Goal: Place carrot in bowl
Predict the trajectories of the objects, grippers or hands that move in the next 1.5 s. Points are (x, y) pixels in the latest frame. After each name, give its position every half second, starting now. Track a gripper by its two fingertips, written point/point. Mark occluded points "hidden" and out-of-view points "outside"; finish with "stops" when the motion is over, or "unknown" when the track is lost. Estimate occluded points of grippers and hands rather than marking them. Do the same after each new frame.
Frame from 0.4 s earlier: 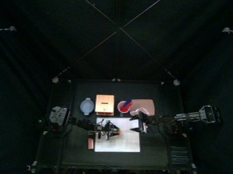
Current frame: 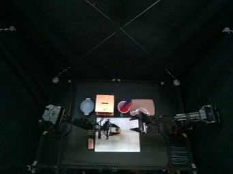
orange toy carrot: (118, 130) (110, 121) (96, 106) (88, 101)
left gripper: (120, 133)/(120, 128) (112, 124)/(111, 118) (97, 109)/(95, 103) (91, 104)/(86, 99)

